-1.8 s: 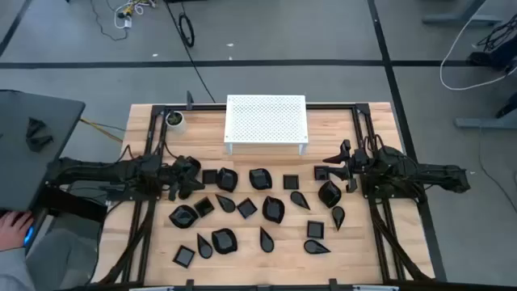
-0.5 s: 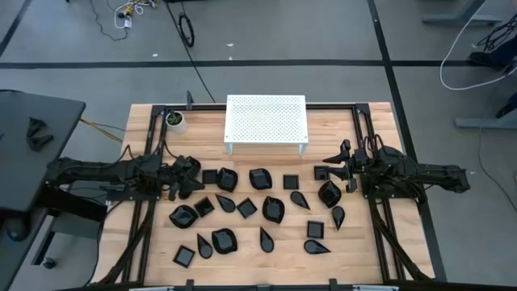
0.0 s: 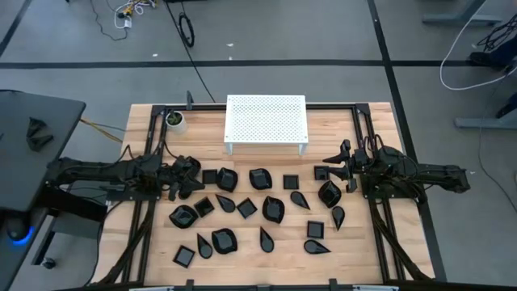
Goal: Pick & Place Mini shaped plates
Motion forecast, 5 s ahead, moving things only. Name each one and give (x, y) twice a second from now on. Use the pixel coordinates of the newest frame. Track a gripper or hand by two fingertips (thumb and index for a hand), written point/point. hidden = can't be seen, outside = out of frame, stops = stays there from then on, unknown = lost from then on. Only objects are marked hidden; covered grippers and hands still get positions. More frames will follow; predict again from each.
black leaf-shaped plate: (260, 179) (260, 179) (260, 179) (260, 179) (260, 179) (260, 179) (260, 179) (260, 179) (259, 181) (271, 145) (285, 111)
robot's left gripper: (206, 187)/(206, 187) (206, 187)/(206, 187) (207, 184)/(207, 184) (208, 168)/(208, 168) (207, 162)/(207, 163) (208, 166)/(208, 166) stops
robot's right gripper: (323, 168)/(322, 161) (323, 168)/(323, 161) (328, 161)/(326, 154) (332, 159)/(328, 155) (282, 173)/(285, 170) (267, 181)/(272, 177) (266, 176)/(271, 173) (266, 178)/(271, 175) (266, 178)/(266, 177) (272, 146)/(272, 146) (296, 104)/(296, 104)

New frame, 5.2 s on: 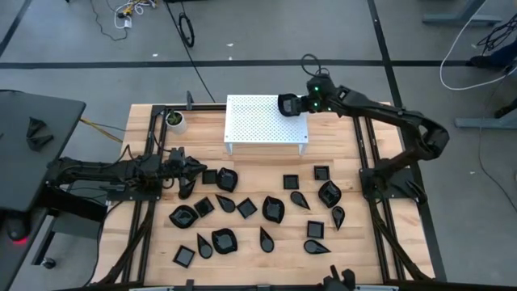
black leaf-shaped plate: (330, 194) (330, 194) (330, 194) (330, 194) (330, 194) (332, 193) (319, 155) (303, 120) (293, 102) (291, 102) (287, 103)
robot's right gripper: (296, 104)/(297, 104) (294, 102)/(299, 101) (304, 129)/(310, 126) (329, 180)/(335, 178) (335, 190)/(343, 188) (338, 191)/(339, 191) (331, 157)/(331, 157) (300, 92)/(300, 92) (297, 91)/(297, 91) (296, 92)/(297, 92) (294, 96)/(294, 96)

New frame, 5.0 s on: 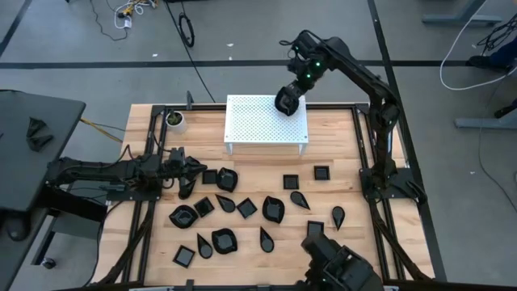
robot's right gripper: (294, 96)/(294, 96) (294, 97)/(296, 96) (298, 99)/(302, 96) (316, 178)/(318, 175) (305, 210)/(312, 207) (300, 225)/(304, 222) (295, 224)/(296, 224) (305, 195)/(306, 195) (308, 197)/(312, 196) (301, 201)/(311, 198) (301, 201)/(309, 200)

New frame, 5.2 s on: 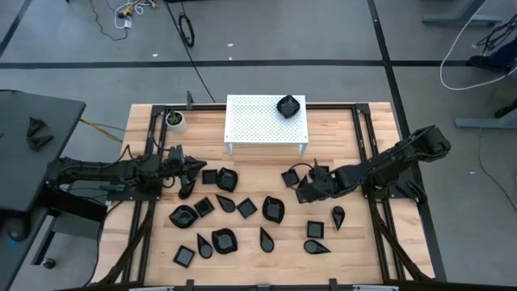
black teardrop plate: hidden hidden hidden (300, 190) hidden hidden hidden (264, 128) (249, 97) (245, 102) (243, 105)
robot's right gripper: (304, 194)/(311, 193) (300, 189)/(303, 188) (301, 188)/(301, 188) (304, 189)/(308, 188) (300, 187)/(307, 184) (301, 186)/(305, 184) (303, 182)/(303, 182) (265, 106)/(265, 106) (251, 93)/(251, 93) (247, 102)/(247, 102) (242, 98)/(248, 95)

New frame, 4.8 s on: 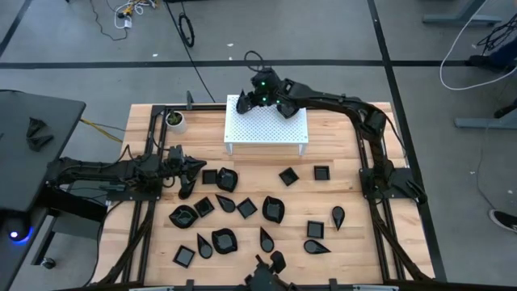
black square plate: (288, 176) (288, 176) (288, 176) (288, 176) hidden hidden (289, 177) (289, 177) hidden (263, 122) (262, 115)
hand on the left: outside outside outside outside outside outside (486, 48)/(479, 53) (430, 22)/(422, 26) outside outside outside
robot's right gripper: (244, 98)/(247, 97) (240, 110)/(246, 103) (282, 195)/(284, 188) (292, 185)/(290, 181) (293, 186)/(291, 183) (292, 183)/(291, 183) (292, 188)/(289, 181) (294, 184)/(293, 182) (269, 183)/(269, 182) (262, 127)/(262, 127) (262, 117)/(263, 115)

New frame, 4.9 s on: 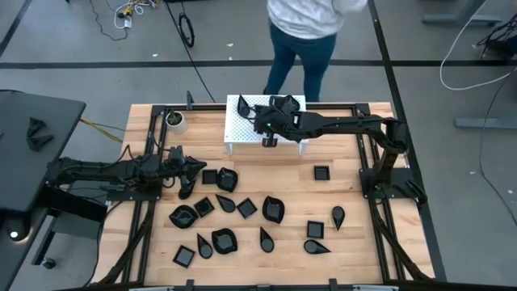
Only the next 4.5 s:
black teardrop plate: (338, 217) (338, 217) (338, 217) (338, 217) hidden hidden (279, 184) (278, 184) (281, 182) (282, 178)
robot's right gripper: (262, 117)/(263, 116) (257, 129)/(259, 121) (292, 191)/(293, 185) (330, 209)/(333, 207) (349, 234)/(357, 230) (319, 221)/(322, 220) (305, 201)/(307, 199) (277, 195)/(279, 191) (288, 189)/(288, 189) (291, 178)/(294, 176)

